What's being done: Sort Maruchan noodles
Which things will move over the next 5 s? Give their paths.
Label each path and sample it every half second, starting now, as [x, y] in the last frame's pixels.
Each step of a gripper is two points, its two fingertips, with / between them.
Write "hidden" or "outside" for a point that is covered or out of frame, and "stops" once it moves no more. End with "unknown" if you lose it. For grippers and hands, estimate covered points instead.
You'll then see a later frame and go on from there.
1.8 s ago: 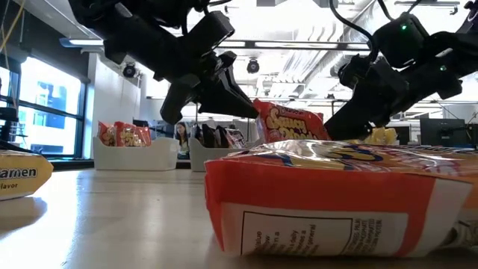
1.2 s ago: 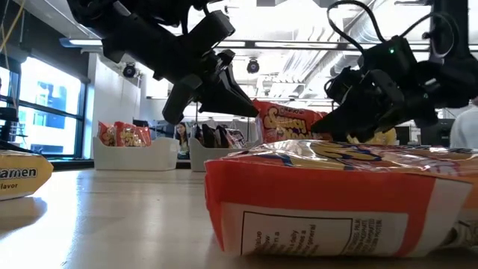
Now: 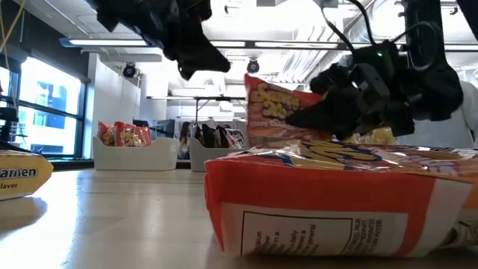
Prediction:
red Saucy Noods noodle packet: [288, 120] [249, 118] [222, 116] [219, 113] [215, 111] [197, 98] [168, 87] [151, 105] [152, 124] [152, 132] [152, 136]
robot's left gripper: [229, 70]/[228, 68] [215, 83]/[214, 70] [221, 98]/[221, 81] [225, 100]/[224, 85] [222, 99]/[220, 93] [204, 81]/[203, 78] [175, 71]/[176, 69] [148, 102]/[150, 102] [157, 118]/[160, 118] [153, 122]/[156, 121] [157, 124]/[159, 124]
robot's right gripper: [288, 125]/[282, 133] [239, 133]/[236, 138] [218, 113]/[216, 118] [217, 114]/[215, 118] [217, 113]/[215, 119] [230, 100]/[229, 107] [260, 118]/[260, 119] [260, 118]/[260, 119] [263, 121]/[263, 121] [268, 128]/[268, 129] [268, 128]/[268, 129]

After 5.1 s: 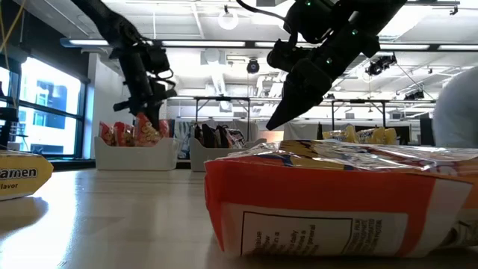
red Saucy Noods noodle packet: [152, 137] [148, 140] [144, 142] [139, 143] stops
white bin with red packets: [137, 153] [132, 153] [127, 153] [122, 152] stops
robot's left gripper: [154, 130]/[157, 129] [150, 134]/[153, 134] [144, 135]/[147, 135] [138, 135]/[144, 136] [138, 128]/[145, 129] [146, 121]/[152, 121] [144, 134]/[144, 135] [144, 122]/[144, 122] [166, 84]/[166, 84] [178, 67]/[178, 67] [179, 60]/[179, 60]
robot's right gripper: [268, 128]/[268, 129] [267, 128]/[267, 128] [267, 128]/[267, 128] [267, 128]/[267, 128] [267, 128]/[267, 128] [267, 127]/[267, 127] [266, 127]/[266, 127] [263, 124]/[263, 124] [262, 101]/[262, 101] [304, 103]/[304, 103] [331, 121]/[331, 121]

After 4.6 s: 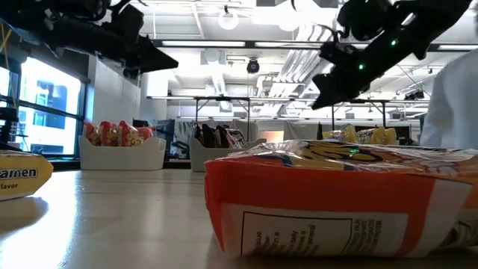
yellow noodle packet: [11, 175] [11, 175] [11, 175] [11, 175] [11, 175] [11, 175] [45, 173] [101, 172] [134, 173] [143, 173] [144, 173]
robot's left gripper: [179, 65]/[179, 65] [180, 59]/[180, 59] [180, 56]/[180, 56] [167, 60]/[167, 60] [97, 97]/[90, 91] outside [2, 155]/[1, 155] [147, 118]/[147, 118] [52, 150]/[23, 153] [92, 169]/[77, 178] [109, 155]/[106, 156]
robot's right gripper: [311, 108]/[311, 108] [336, 124]/[336, 124] [349, 130]/[349, 130] [327, 109]/[327, 109] [319, 96]/[319, 96] [322, 91]/[322, 91] [323, 89]/[323, 89] [328, 80]/[328, 80] [331, 76]/[331, 76] [330, 76]/[330, 76] [313, 58]/[313, 58]

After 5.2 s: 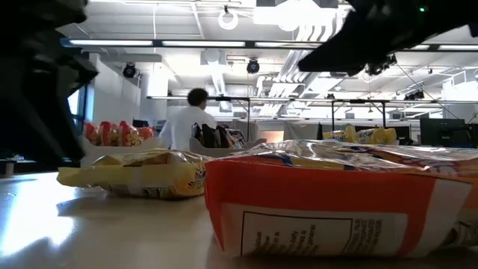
yellow noodle packet: [143, 173] [152, 174] [176, 175] [211, 152] [240, 140] [260, 132] [254, 126] [254, 122] [253, 120] [267, 58] [294, 26]
orange noodle packet with red edge: [355, 199] [355, 199] [352, 199] [338, 197] stops
robot's left gripper: [83, 155]/[66, 161] [99, 176]/[77, 195] [111, 183]/[110, 184] [168, 140]/[168, 140] [196, 108]/[196, 108] [227, 86]/[227, 86] [239, 78]/[239, 78] [191, 51]/[190, 48] [139, 25]/[133, 18] [154, 28]/[152, 25] [206, 4]/outside
robot's right gripper: [301, 66]/[300, 67] [291, 65]/[291, 69] [290, 64]/[289, 70] [252, 87]/[259, 91] [230, 111]/[248, 110] [250, 128]/[265, 119] [259, 130]/[266, 124] [264, 132]/[268, 126] [263, 129]/[267, 124] [282, 59]/[279, 63] [314, 11]/[305, 21]

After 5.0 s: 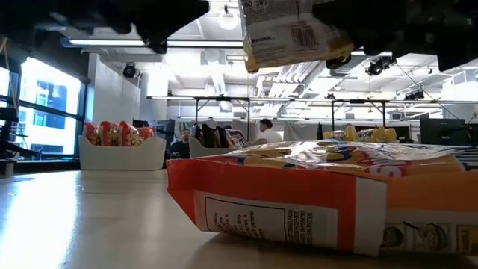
yellow noodle packet: [294, 26] [302, 17] [309, 7] [311, 6] [311, 4] [324, 0] [323, 0] [325, 1] [326, 1] [328, 2] [321, 11]
robot's left gripper: [206, 4]/outside outside outside outside outside outside outside outside outside outside outside
robot's right gripper: [314, 11]/[305, 21] outside/[312, 7] outside outside outside outside outside outside outside outside outside

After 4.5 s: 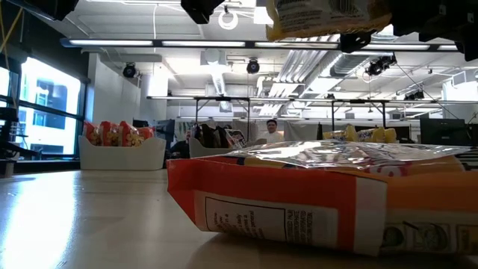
yellow noodle packet: [328, 2] [321, 11] [321, 10] [323, 9] [324, 12] [320, 26] [282, 54] [251, 72] [253, 91] [253, 100] [252, 101]
robot's left gripper: outside outside [249, 3]/outside [285, 10]/outside outside [288, 14]/[292, 7] [262, 54]/[269, 55] [232, 68]/[241, 71] [231, 88]/[239, 96] [248, 92]/[255, 101] [251, 90]/[258, 99]
robot's right gripper: outside outside outside outside outside outside/[314, 3] [313, 5]/[311, 28] [314, 56]/[321, 79] [286, 64]/[295, 90] [262, 71]/[273, 95] [260, 78]/[272, 104]

